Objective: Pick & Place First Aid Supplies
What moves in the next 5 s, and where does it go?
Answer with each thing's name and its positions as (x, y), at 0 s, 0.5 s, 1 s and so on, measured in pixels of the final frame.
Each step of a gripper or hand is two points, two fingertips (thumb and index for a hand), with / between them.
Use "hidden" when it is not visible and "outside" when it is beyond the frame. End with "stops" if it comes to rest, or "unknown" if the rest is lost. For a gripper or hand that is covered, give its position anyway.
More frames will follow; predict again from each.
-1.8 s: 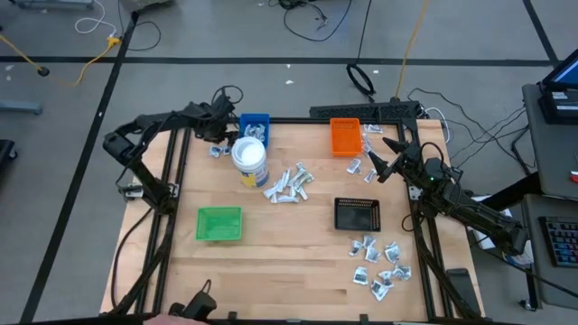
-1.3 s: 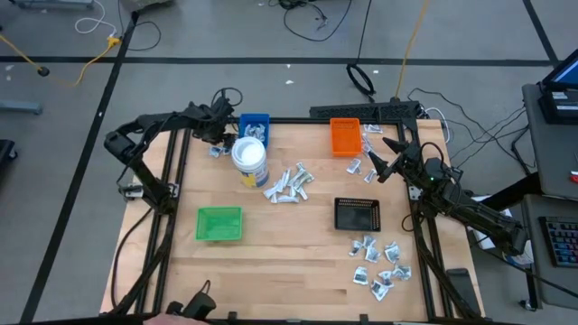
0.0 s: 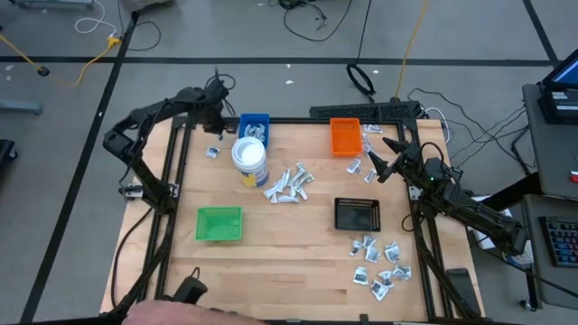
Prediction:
small silver packet: (220, 135) (235, 129) (249, 124) (253, 125) (255, 129) stops
human hand: outside outside (192, 323)/(169, 314) (213, 322)/(193, 304) (211, 322)/(192, 302) (205, 322)/(186, 303) (177, 323)/(157, 314) outside outside outside outside
robot's left gripper: (222, 134)/(222, 134) (217, 131)/(217, 131) (241, 121)/(241, 121) (254, 124)/(254, 124) (255, 128)/(262, 128) (248, 121)/(261, 122) (229, 129)/(243, 132) (203, 142)/(219, 145) (206, 150)/(220, 154) (209, 150)/(219, 153) (211, 154)/(216, 155)

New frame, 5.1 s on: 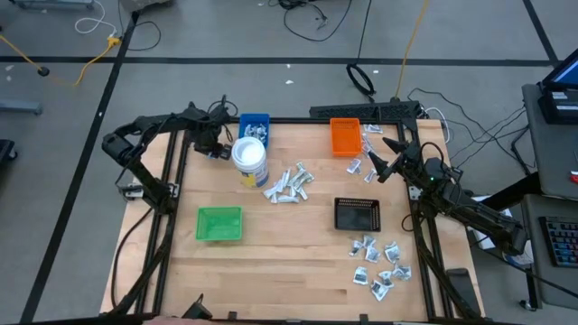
small silver packet: (212, 153) hidden hidden hidden hidden hidden (254, 129) (256, 130) (256, 130) hidden hidden
human hand: outside outside outside (160, 323)/(135, 321) (176, 323)/(151, 319) (196, 323)/(172, 315) (215, 323)/(194, 312) (195, 323)/(172, 321) outside outside outside
robot's left gripper: (210, 155)/(216, 158) (210, 157)/(214, 159) (213, 154)/(213, 154) (213, 140)/(213, 140) (238, 129)/(238, 129) (253, 133)/(253, 133) (251, 131)/(261, 133) (251, 107)/(266, 112) (271, 93)/(282, 105) (293, 137)/(294, 154) (301, 185)/(296, 206)

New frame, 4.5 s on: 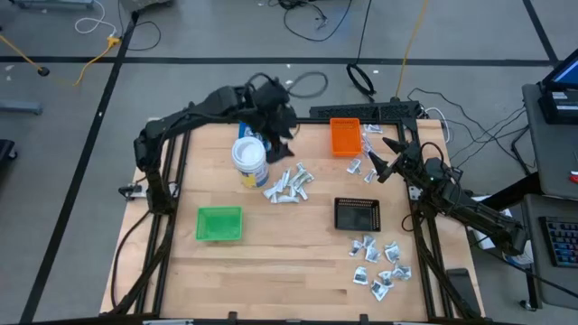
robot's left gripper: (293, 137)/(294, 154) (301, 185)/(296, 206) (292, 214)/(290, 235) (294, 206)/(292, 226) (294, 187)/(294, 205) (294, 198)/(293, 205) (291, 199)/(291, 200) (290, 206)/(290, 206) (267, 217)/(267, 217) (231, 217)/(231, 217) (229, 224)/(229, 225)

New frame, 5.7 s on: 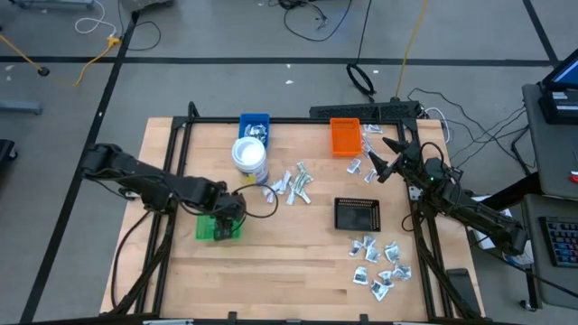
robot's left gripper: (231, 209)/(233, 223) (242, 209)/(253, 220) (277, 211)/(290, 219) (285, 196)/(299, 202) (285, 193)/(299, 198) (288, 200)/(301, 205) (290, 203)/(297, 207) (284, 206)/(285, 207) (274, 223)/(274, 223) (250, 227)/(250, 227) (216, 221)/(216, 221)

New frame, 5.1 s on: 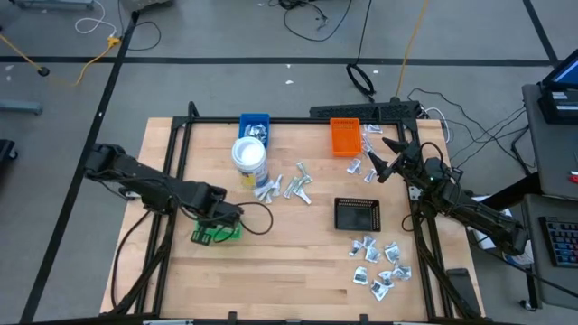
robot's left gripper: (214, 221)/(214, 221) (214, 220)/(213, 225) (216, 214)/(211, 230) (227, 215)/(232, 231) (248, 219)/(260, 231) (283, 206)/(297, 215) (292, 187)/(303, 194) (286, 187)/(293, 197) (288, 190)/(292, 196) (291, 196)/(291, 196) (279, 203)/(279, 203)

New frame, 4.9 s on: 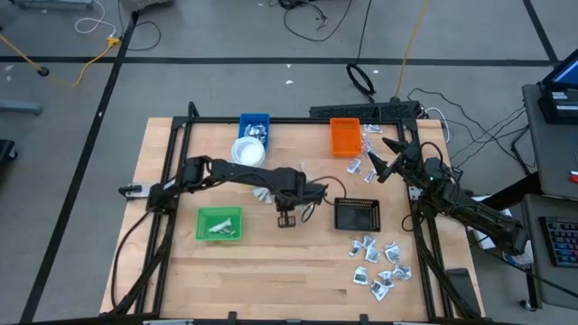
robot's left gripper: (285, 204)/(285, 204) (268, 209)/(268, 209) (257, 219)/(256, 219) (226, 221)/(226, 221) (219, 223)/(219, 223) (223, 219)/(222, 227) (217, 217)/(226, 230) (231, 221)/(246, 226) (278, 220)/(295, 222) (288, 220)/(302, 221) (291, 219)/(302, 220)

